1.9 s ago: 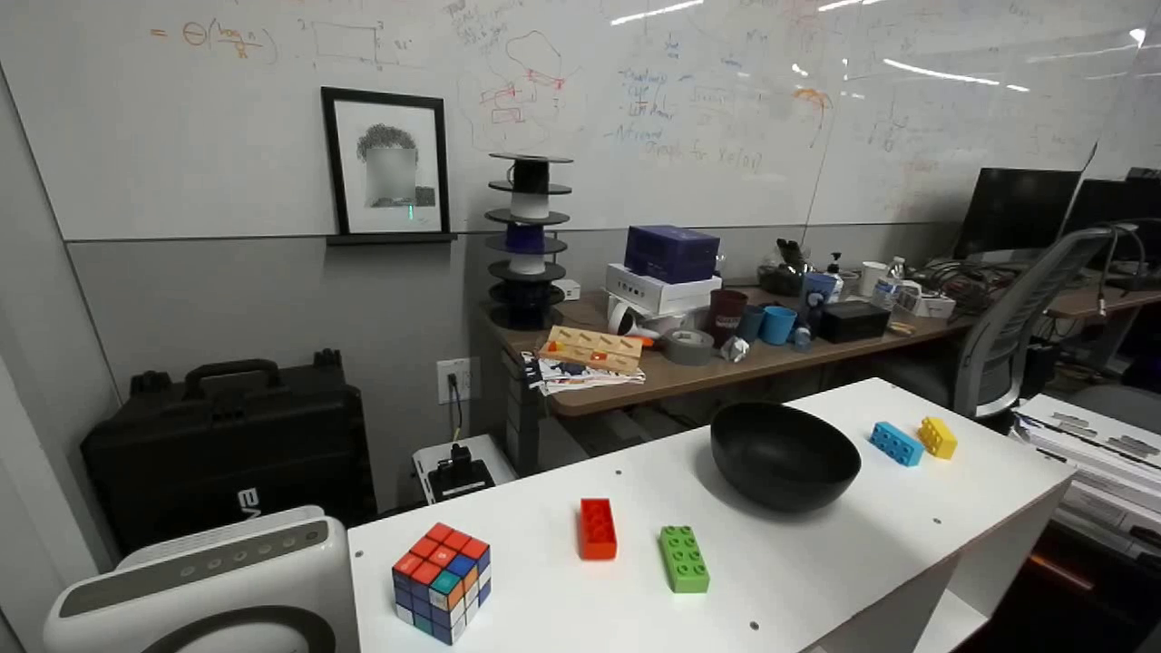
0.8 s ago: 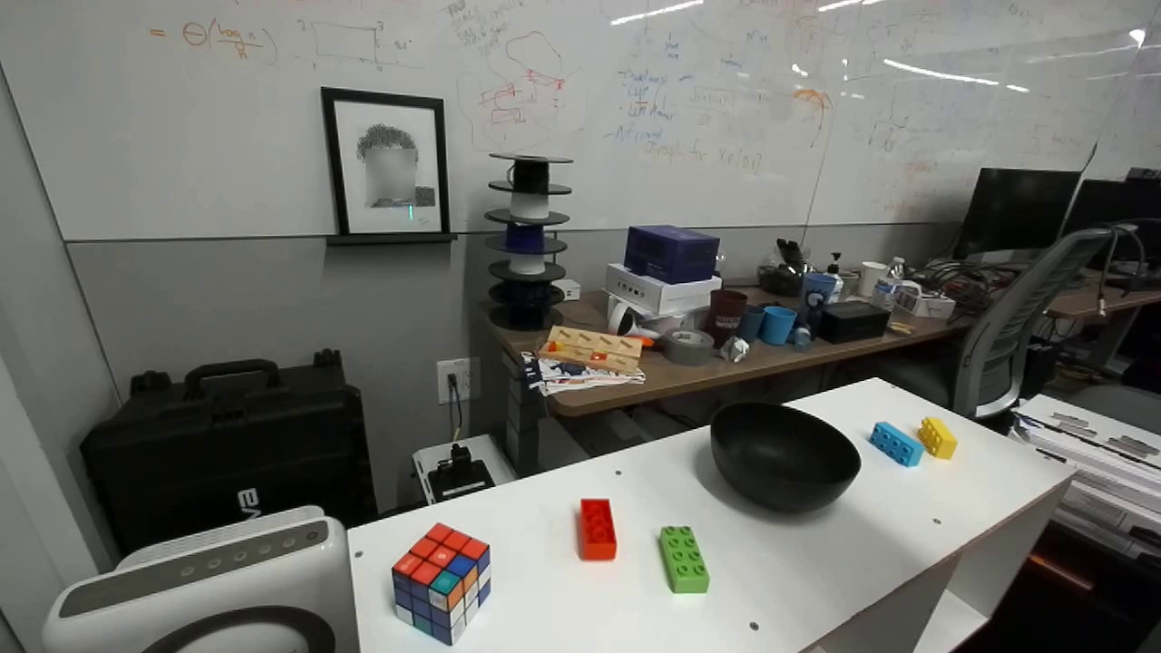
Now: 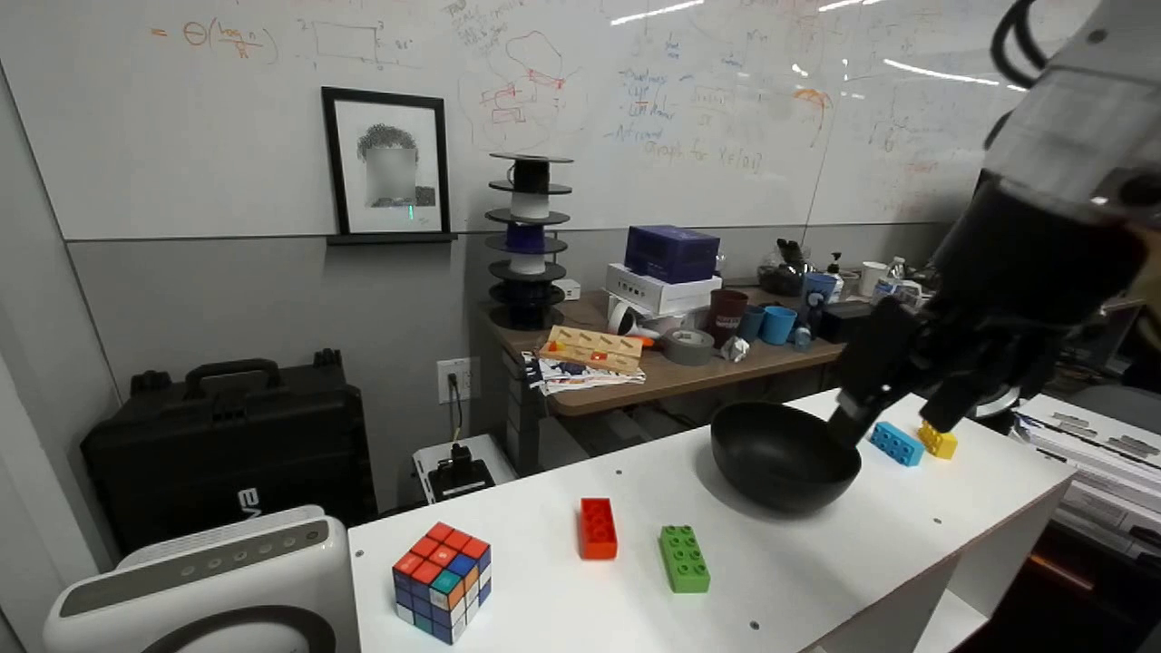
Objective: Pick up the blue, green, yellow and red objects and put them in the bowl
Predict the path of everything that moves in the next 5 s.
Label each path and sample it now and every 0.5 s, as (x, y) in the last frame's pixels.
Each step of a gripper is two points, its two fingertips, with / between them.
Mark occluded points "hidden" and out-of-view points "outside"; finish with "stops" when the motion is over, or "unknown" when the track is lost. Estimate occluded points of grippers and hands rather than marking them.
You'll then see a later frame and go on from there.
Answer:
green toy brick: (684, 559) (684, 559) (684, 559) (684, 559) (683, 559) (696, 526) (738, 430) (815, 401) (791, 437) (771, 464) (771, 464)
gripper: (924, 423)/(839, 438) (791, 481)/(707, 482) (712, 530)/(633, 523) (704, 556)/(624, 551) (699, 571)/(648, 571) (702, 551)/(671, 551) (749, 437)/(718, 433) (827, 408)/(798, 402) (788, 412)/(733, 403) (750, 390)/(674, 371) (690, 467)/(610, 431)

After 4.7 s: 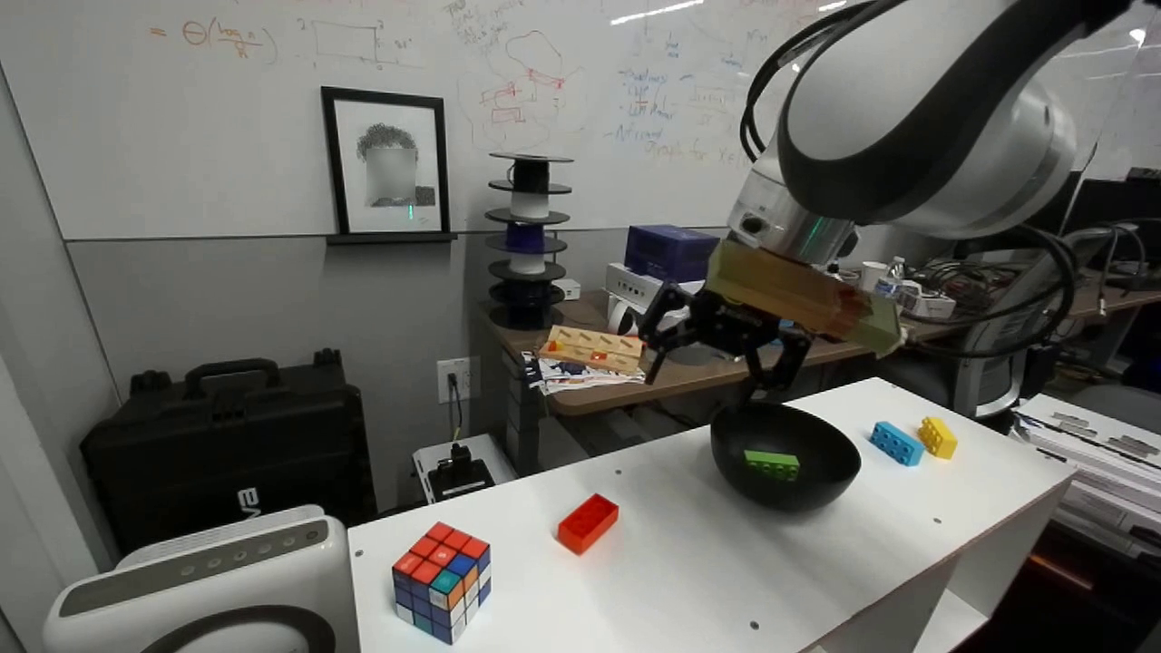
red toy brick: (588, 522) (588, 522) (588, 522) (588, 522) (588, 522) (591, 524) (587, 508) (633, 419) (773, 343) (815, 374) (793, 457)
gripper: (730, 411)/(651, 384) (651, 495)/(573, 457) (606, 513)/(533, 475) (602, 534)/(521, 500) (643, 541)/(563, 519) (622, 541)/(575, 532) (603, 526)/(570, 523) (638, 433)/(601, 428) (790, 348)/(757, 342) (830, 385)/(798, 379) (832, 403)/(768, 394)

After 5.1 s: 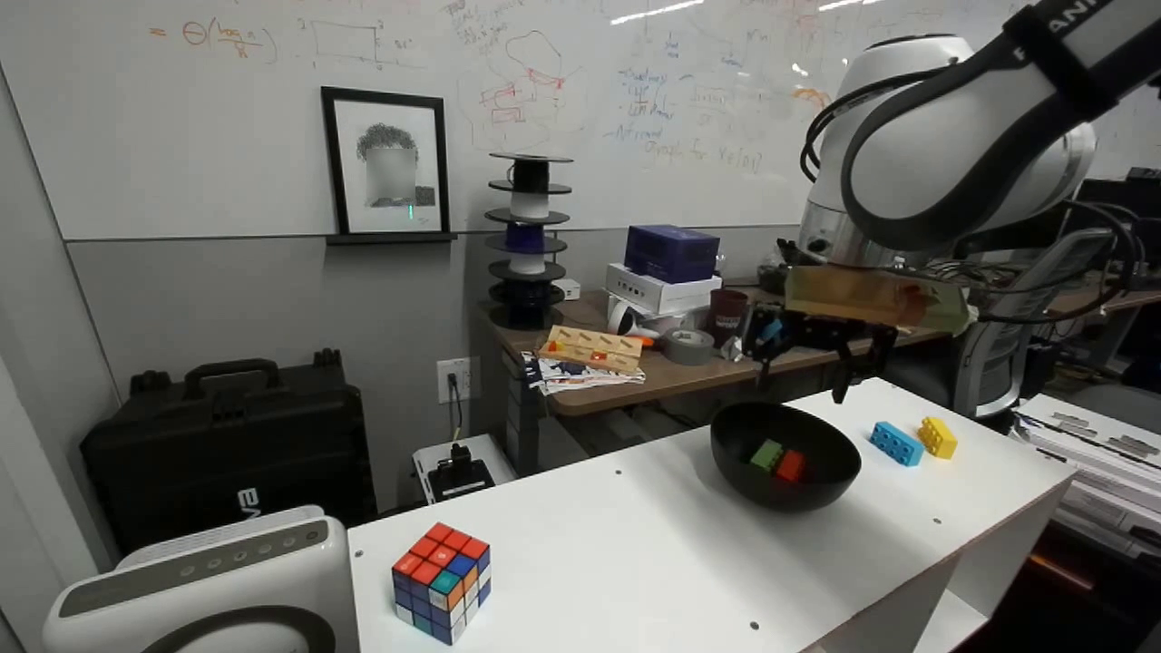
gripper: (833, 399)/(763, 389) (824, 334)/(748, 323) (891, 286)/(811, 272) (904, 286)/(823, 271) (904, 287)/(823, 272) (899, 313)/(823, 290) (1006, 298)/(945, 278) (977, 343)/(923, 335) (920, 406)/(872, 411) (915, 409)/(871, 421) (924, 435)/(881, 448)

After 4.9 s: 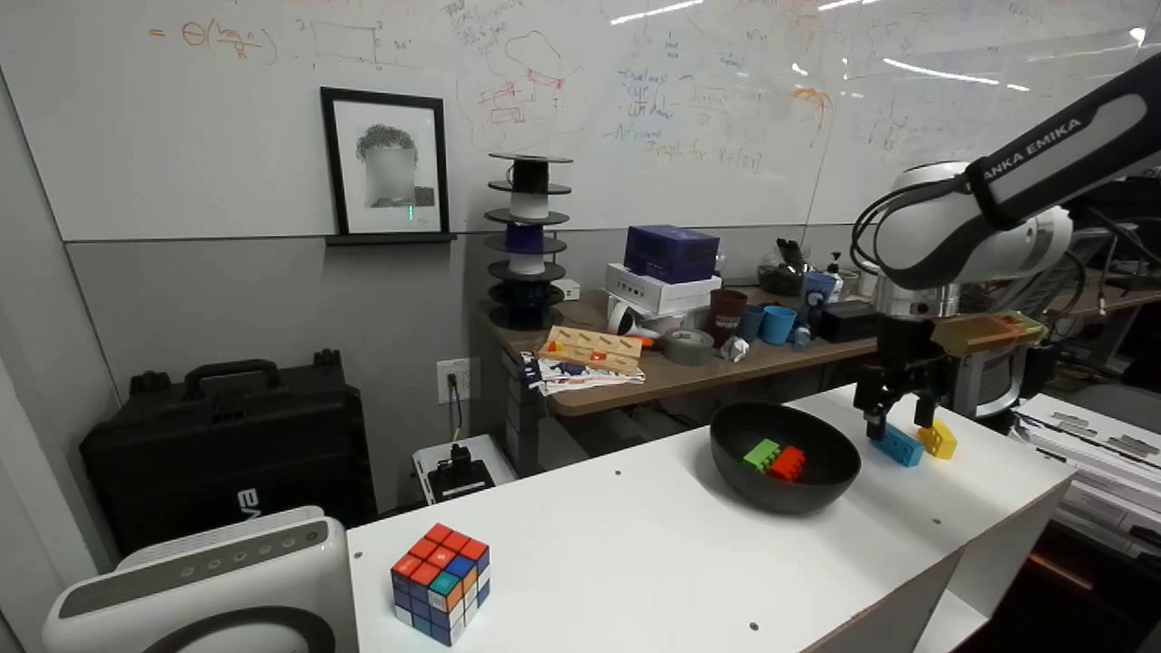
blue toy brick: (896, 443) (898, 444) (901, 439) (903, 430) (894, 371) (882, 356) (862, 385) (810, 474) (800, 479) stops
gripper: (923, 427)/(879, 440) (922, 453)/(895, 464) (922, 464)/(910, 471) (928, 449)/(914, 456) (913, 389)/(897, 393) (909, 372)/(890, 374) (886, 409)/(867, 411) (871, 395)/(831, 397) (917, 350)/(855, 348) (1044, 369)/(973, 358) (1011, 375)/(943, 360)

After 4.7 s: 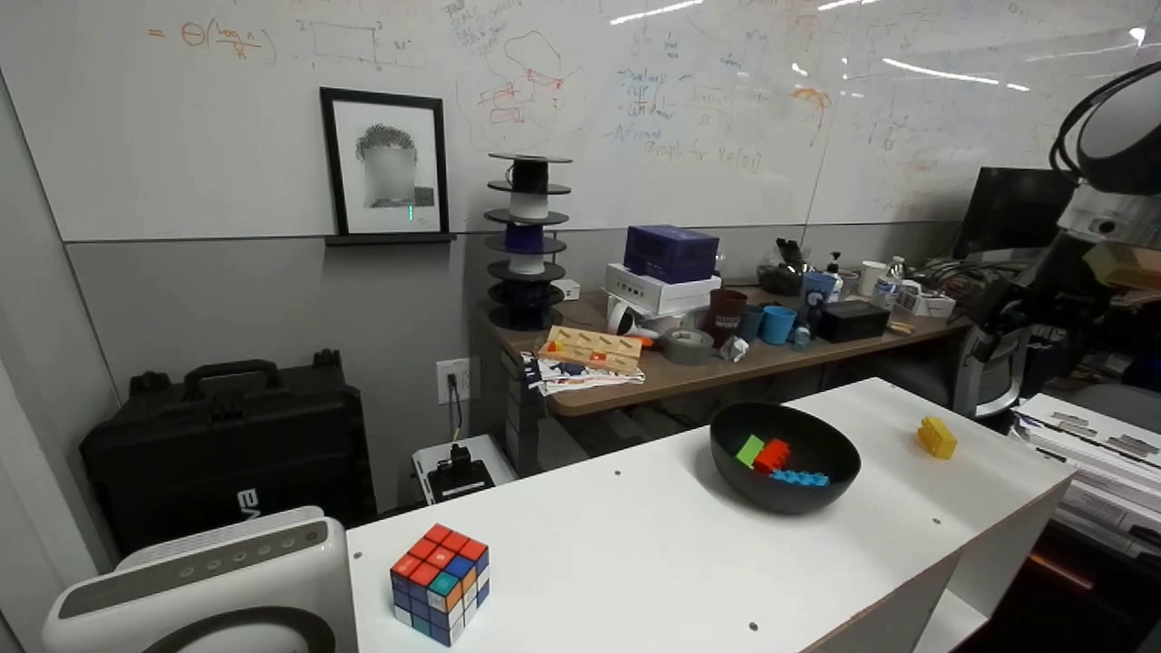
yellow toy brick: (938, 437) (938, 437) (938, 437) (938, 437) (938, 437) (938, 437) (938, 437) (958, 439) (958, 393) (908, 406) (851, 430)
gripper: (1055, 376)/(982, 363) (981, 378)/(915, 363) (953, 397)/(889, 385) (983, 408)/(915, 398) (967, 435)/(900, 420) (977, 437)/(910, 423) (962, 449)/(911, 439) (962, 443)/(942, 443) (970, 404)/(950, 403) (904, 339)/(885, 337) (852, 364)/(834, 364)

